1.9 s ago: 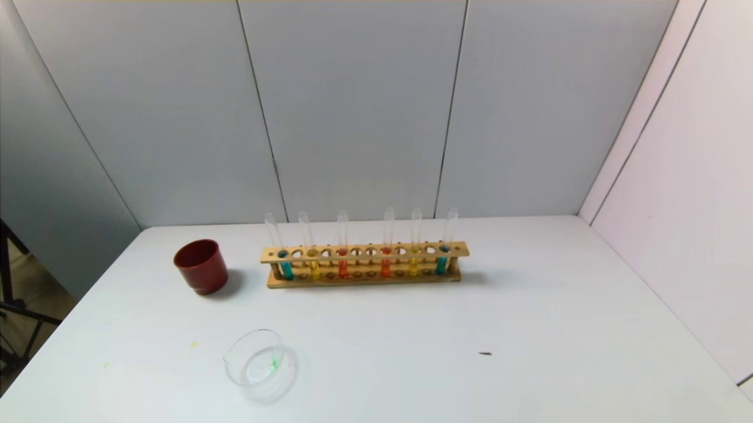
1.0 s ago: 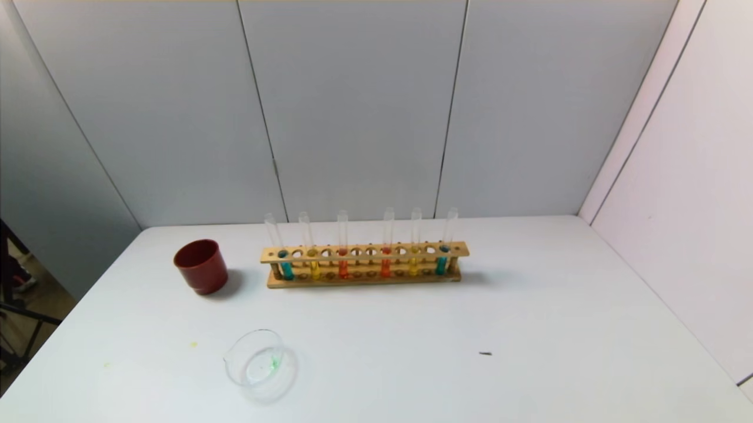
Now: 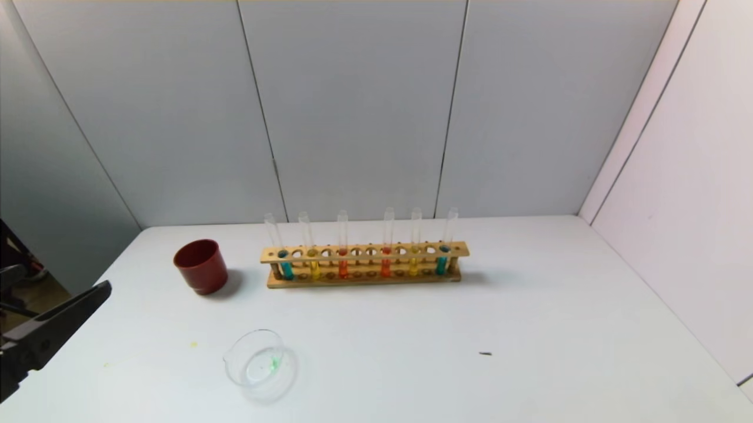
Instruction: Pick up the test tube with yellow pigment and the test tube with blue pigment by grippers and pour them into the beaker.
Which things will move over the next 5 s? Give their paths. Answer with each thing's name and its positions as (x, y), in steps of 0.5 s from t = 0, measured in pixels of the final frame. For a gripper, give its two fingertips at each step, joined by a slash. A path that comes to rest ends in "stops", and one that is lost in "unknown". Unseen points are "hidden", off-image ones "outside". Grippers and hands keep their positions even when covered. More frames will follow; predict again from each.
test tube of blue pigment: (279, 247) (279, 247) (279, 247) (279, 247) (279, 247) (279, 247) (279, 247) (278, 245) (277, 242) (269, 223) (267, 213)
robot's left gripper: (46, 272)/(120, 285) (151, 236)/(212, 246) (207, 231)/(260, 237) (231, 231)/(279, 234) (244, 231)/(290, 235) (249, 232)/(295, 236) (261, 230)/(285, 232) (272, 233)/(278, 233) (268, 225)/(275, 225) (261, 206)/(268, 207) (264, 195)/(271, 196)

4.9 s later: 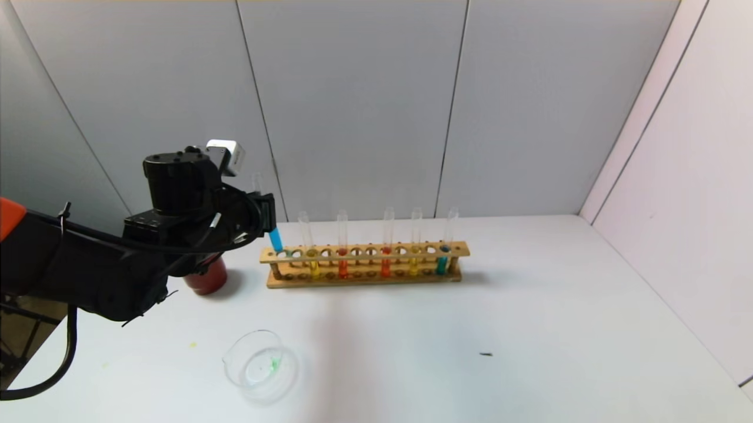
test tube of blue pigment: (267, 214) (261, 211) (221, 257) (183, 303) (176, 331) (173, 358) (176, 379) (179, 389) (184, 388) (186, 383) (185, 375)
robot's left gripper: (263, 197)/(270, 197) (256, 192)/(264, 193) (214, 228)/(223, 231) (189, 279)/(198, 284) (187, 306)/(194, 312) (200, 338)/(206, 346) (207, 357)/(212, 366) (202, 375)/(206, 384) (208, 366)/(211, 375) (209, 366)/(211, 375) (210, 358)/(212, 368)

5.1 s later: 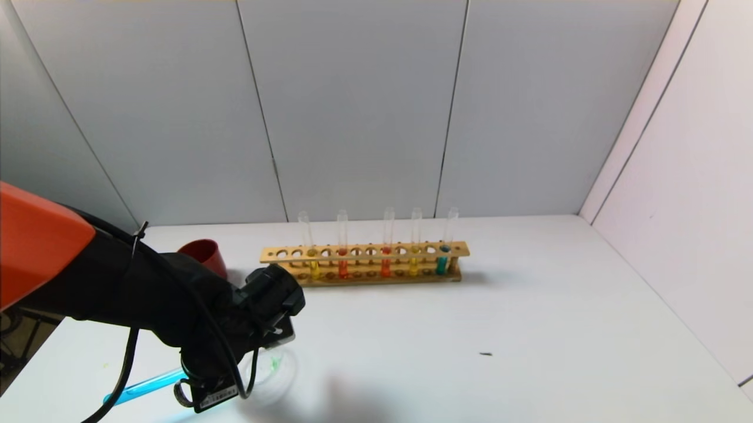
test tube of blue pigment: (185, 374) (179, 366) (176, 360) (183, 354) (191, 353) (192, 356) (192, 361) (192, 364) (193, 364) (190, 348) (176, 311)
robot's left gripper: (208, 357)/(210, 367) (205, 351)/(206, 361) (202, 348)/(203, 358) (210, 342)/(210, 352) (217, 344)/(216, 354) (215, 350)/(214, 360) (214, 352)/(213, 363) (219, 358)/(217, 369) (218, 359)/(216, 369) (222, 343)/(221, 354) (207, 292)/(211, 301)

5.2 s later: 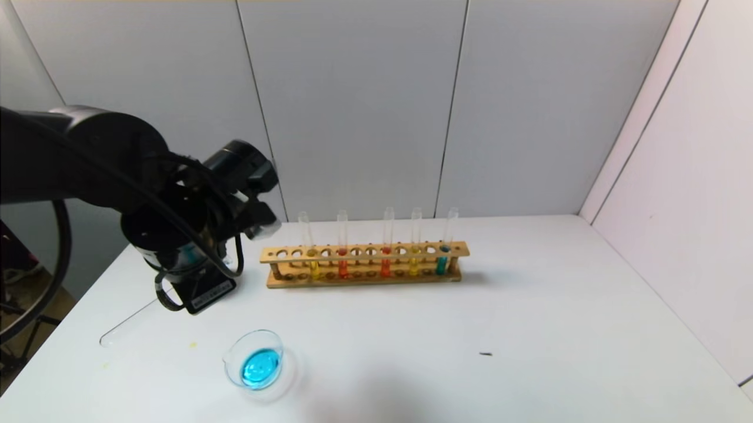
test tube of blue pigment: (166, 295) (168, 236) (173, 210) (184, 209) (191, 218) (199, 227) (201, 237) (202, 245) (202, 245) (202, 246) hidden
robot's left gripper: (200, 270)/(205, 278) (185, 205)/(194, 209) (183, 182)/(193, 184) (184, 184)/(193, 184) (190, 189)/(198, 188) (197, 204)/(205, 203) (197, 225)/(205, 225) (190, 230)/(210, 228) (170, 230)/(223, 226) (178, 226)/(238, 224) (226, 229)/(286, 229)

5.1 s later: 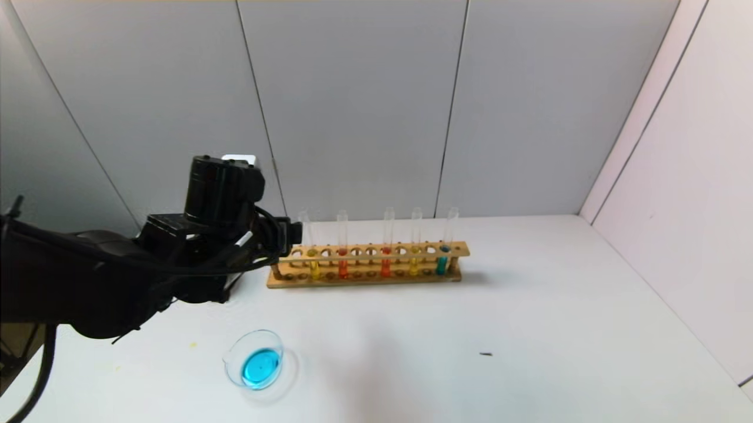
test tube of yellow pigment: (309, 246) (309, 246) (309, 246) (309, 246) (310, 246) (310, 238) (309, 227) (306, 214) (286, 195) (248, 207) (216, 246)
robot's left gripper: (242, 226)/(302, 226) (274, 231)/(329, 232) (282, 229)/(333, 229) (284, 230)/(333, 230) (297, 233)/(320, 233) (305, 233)/(312, 233) (303, 217)/(310, 217) (298, 196)/(306, 196) (288, 174)/(297, 175) (239, 185)/(249, 188) (222, 228)/(231, 233)

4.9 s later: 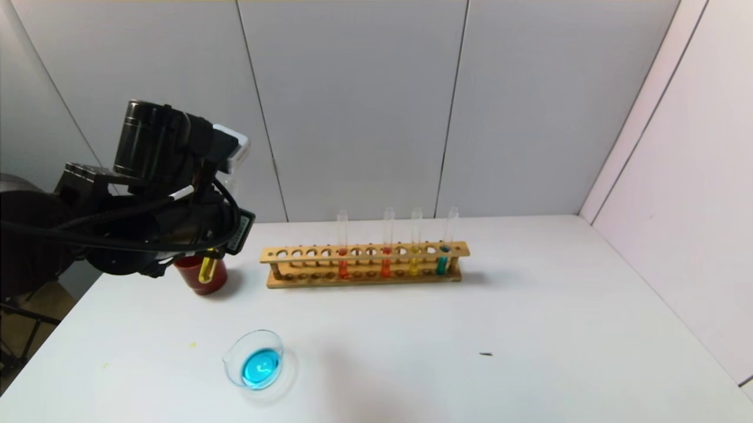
test tube of yellow pigment: (220, 230) (205, 284) (191, 318) (186, 345) (186, 364) (182, 372) (177, 378) (177, 380) (173, 375) (177, 369) (180, 363)
robot's left gripper: (225, 212)/(234, 216) (212, 267)/(220, 273) (204, 298)/(211, 305) (205, 322)/(210, 331) (210, 348)/(213, 357) (198, 364)/(201, 374) (199, 366)/(201, 376) (197, 369)/(199, 379) (192, 364)/(193, 375) (196, 358)/(196, 368) (202, 354)/(201, 365)

